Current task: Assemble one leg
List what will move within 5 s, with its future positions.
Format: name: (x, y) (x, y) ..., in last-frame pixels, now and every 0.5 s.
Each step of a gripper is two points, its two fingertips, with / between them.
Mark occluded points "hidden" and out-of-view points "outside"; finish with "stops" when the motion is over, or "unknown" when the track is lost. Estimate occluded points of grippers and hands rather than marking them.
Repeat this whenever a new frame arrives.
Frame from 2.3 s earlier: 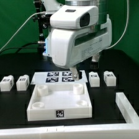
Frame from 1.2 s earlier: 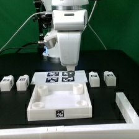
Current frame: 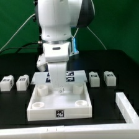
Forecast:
white square tabletop: (60, 102) (60, 102) (60, 101) (72, 106) (84, 111) (91, 112) (93, 112) stops
robot gripper: (61, 94)/(61, 82) (61, 89)/(61, 87) (60, 88)/(60, 87) (71, 93)/(71, 91) (81, 98)/(81, 96) (87, 99)/(87, 97) (89, 100)/(88, 95) (88, 103)/(86, 92) (87, 101)/(85, 88) (88, 94)/(91, 83) (93, 86)/(107, 76)

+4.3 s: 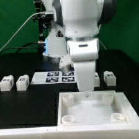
white table leg with tags: (110, 78) (110, 78) (110, 78) (110, 78) (110, 78) (110, 78) (110, 78) (111, 78) (113, 78) (113, 78) (113, 74)
robot gripper: (87, 98)/(85, 86) (91, 89)/(101, 79) (97, 82)/(116, 73) (106, 78)/(129, 72) (107, 77)/(128, 73) (106, 77)/(125, 74) (105, 78)/(122, 76) (106, 78)/(120, 77) (108, 79)/(117, 78) (108, 79)/(117, 78) (108, 76)/(118, 74)

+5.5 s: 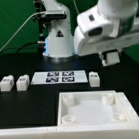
white table leg with tags: (111, 58) (111, 58) (111, 57) (114, 63) (116, 73) (117, 87) (118, 94) (118, 99) (119, 102) (118, 102) (116, 101)
robot gripper: (105, 60)/(117, 57) (104, 57)/(117, 54) (103, 53)/(117, 50) (106, 59)/(121, 55) (108, 68)/(123, 65) (109, 83)/(124, 79) (110, 89)/(125, 85) (110, 94)/(125, 90) (111, 97)/(126, 93) (108, 99)/(129, 94) (103, 99)/(130, 93)

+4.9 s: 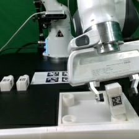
white table leg with tags: (116, 101) (116, 101) (116, 101) (116, 101) (116, 101) (116, 101) (118, 101) (119, 102) (121, 102) stops
robot gripper: (103, 100)/(130, 94) (103, 94)/(130, 88) (101, 86)/(129, 80) (103, 88)/(131, 80) (103, 96)/(131, 87) (107, 95)/(129, 90) (110, 93)/(126, 95) (112, 91)/(125, 99) (113, 90)/(128, 102) (109, 92)/(134, 99) (105, 97)/(135, 95)

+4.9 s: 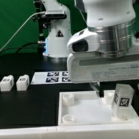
white table leg with tags: (122, 103) (119, 102) (119, 102) (120, 103) (121, 104) (121, 104) (121, 104) (122, 104) (120, 104) stops
robot gripper: (103, 97)/(138, 94) (111, 97)/(126, 97) (111, 94)/(125, 99) (116, 93)/(124, 100) (116, 94)/(127, 100) (113, 96)/(133, 98) (110, 98)/(138, 95) (116, 96)/(134, 98) (114, 95)/(126, 102) (115, 94)/(126, 104) (112, 92)/(135, 103)

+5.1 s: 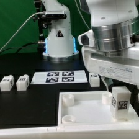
white table leg with tags: (121, 104) (120, 104) (120, 104) (120, 104) (119, 105) (119, 105) (119, 105) (119, 105) (119, 105) (118, 105) (116, 105)
robot gripper: (111, 92)/(137, 103) (109, 97)/(138, 98) (110, 100)/(132, 97) (112, 98)/(127, 99) (111, 96)/(125, 102) (111, 95)/(127, 103) (111, 93)/(128, 104) (104, 98)/(134, 100) (110, 101)/(130, 100) (110, 101)/(126, 101) (108, 100)/(123, 103)

